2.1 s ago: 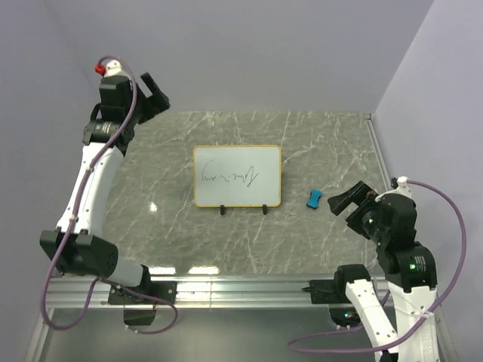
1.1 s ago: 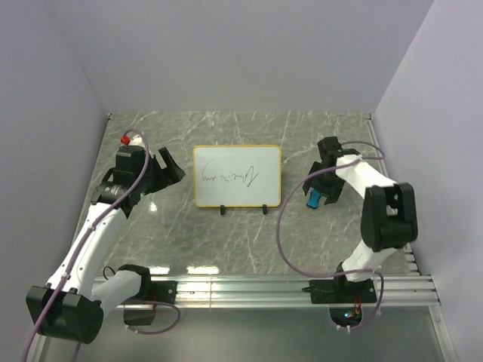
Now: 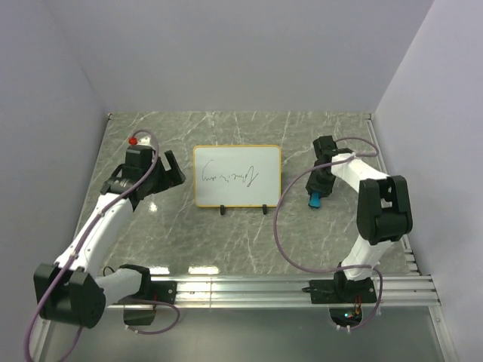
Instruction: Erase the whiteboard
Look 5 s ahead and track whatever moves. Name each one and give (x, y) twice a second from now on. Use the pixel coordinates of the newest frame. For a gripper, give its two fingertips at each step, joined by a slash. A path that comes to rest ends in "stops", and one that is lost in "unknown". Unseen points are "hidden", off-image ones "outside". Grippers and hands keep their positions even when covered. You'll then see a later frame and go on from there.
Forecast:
blue eraser: (315, 198) (317, 189) (319, 193) (311, 190) (275, 171) (228, 158) (218, 172) (215, 192) (219, 200) (232, 170) (226, 195)
robot's left gripper: (161, 185)/(184, 176) (177, 156)/(195, 152) (194, 153)/(207, 150) (203, 158)/(206, 157) (207, 161)/(207, 161) (208, 164)/(208, 164) (208, 166)/(209, 166) stops
robot's right gripper: (311, 193)/(319, 196) (313, 178)/(321, 181) (315, 186)/(323, 190) (314, 187)/(322, 191) (267, 159)/(274, 162) (213, 146)/(221, 148) (222, 167)/(230, 168) (206, 184)/(215, 184) (210, 194)/(218, 193) (226, 161)/(234, 161) (216, 189)/(224, 188)

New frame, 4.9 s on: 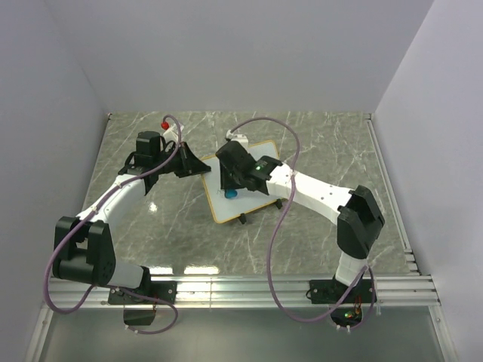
blue eraser: (230, 191) (215, 206) (232, 210) (221, 202) (228, 198) (237, 189) (223, 173) (231, 185) (249, 187) (254, 192) (250, 197)
robot's right gripper: (222, 183)/(230, 182) (206, 199)/(214, 198) (226, 201)/(234, 202) (212, 193)/(220, 193) (223, 189)/(230, 189) (240, 178)/(247, 179) (212, 158)/(220, 159) (222, 173)/(229, 174) (250, 166)/(257, 168) (254, 170)/(261, 172) (245, 187)/(253, 189)

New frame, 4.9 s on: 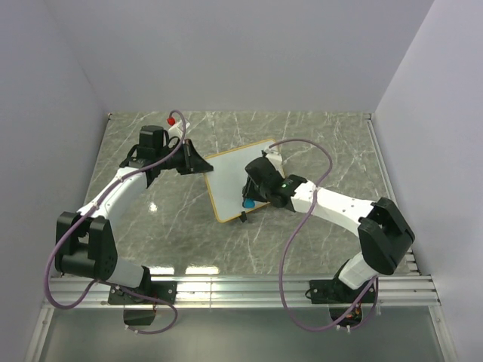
blue eraser: (249, 201) (254, 172) (241, 202) (264, 183) (254, 196) (251, 158) (258, 183) (259, 182) (257, 166) (261, 188) (267, 185)
robot's right gripper: (245, 190)/(252, 192) (250, 162)/(257, 165) (236, 192)/(244, 193) (262, 173)/(269, 177) (250, 186)/(257, 189) (248, 151)/(255, 154) (254, 162)/(261, 165) (258, 188)/(265, 190) (252, 145)/(259, 148) (258, 180)/(265, 183) (264, 147)/(271, 150)

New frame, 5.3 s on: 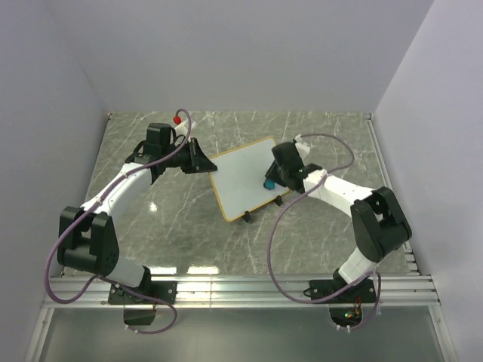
yellow-framed whiteboard: (249, 179) (247, 175) (242, 168) (240, 164) (238, 165) (235, 168) (233, 170) (232, 172) (233, 170) (233, 168) (226, 170)
blue eraser: (270, 183) (280, 182) (295, 162) (307, 185) (308, 194) stops
robot's left gripper: (216, 169)/(217, 169) (217, 167)/(217, 167) (212, 160)/(213, 160) (209, 157)/(209, 157) (207, 163)/(208, 162) (207, 173)/(208, 173) (204, 182)/(205, 182) (206, 186)/(208, 185) (205, 184)/(208, 183) (219, 188)/(222, 187) (214, 188)/(217, 187)
robot's right gripper: (268, 174)/(274, 177) (267, 175)/(274, 179) (290, 150)/(296, 154) (309, 178)/(315, 182) (298, 185)/(314, 194) (296, 180)/(312, 190) (295, 183)/(311, 195) (297, 185)/(313, 197) (300, 190)/(315, 202) stops

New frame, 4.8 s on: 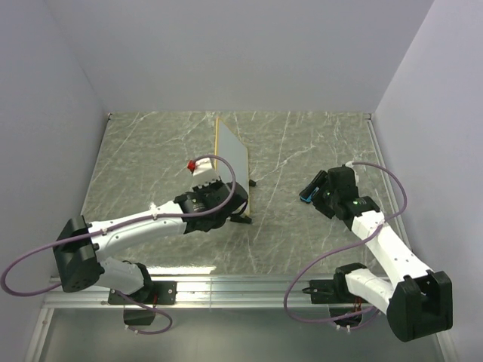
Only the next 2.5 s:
yellow-framed whiteboard: (232, 167) (215, 175) (211, 181) (203, 190) (198, 198) (198, 198)
robot's left gripper: (217, 190)/(220, 189) (201, 188)/(204, 188) (202, 204)/(204, 204) (197, 225)/(205, 222) (183, 228)/(204, 220) (179, 209)/(210, 201)
robot's right gripper: (301, 194)/(316, 206) (300, 196)/(314, 208) (298, 203)/(312, 215) (295, 206)/(310, 217) (295, 207)/(309, 217) (291, 200)/(309, 213)

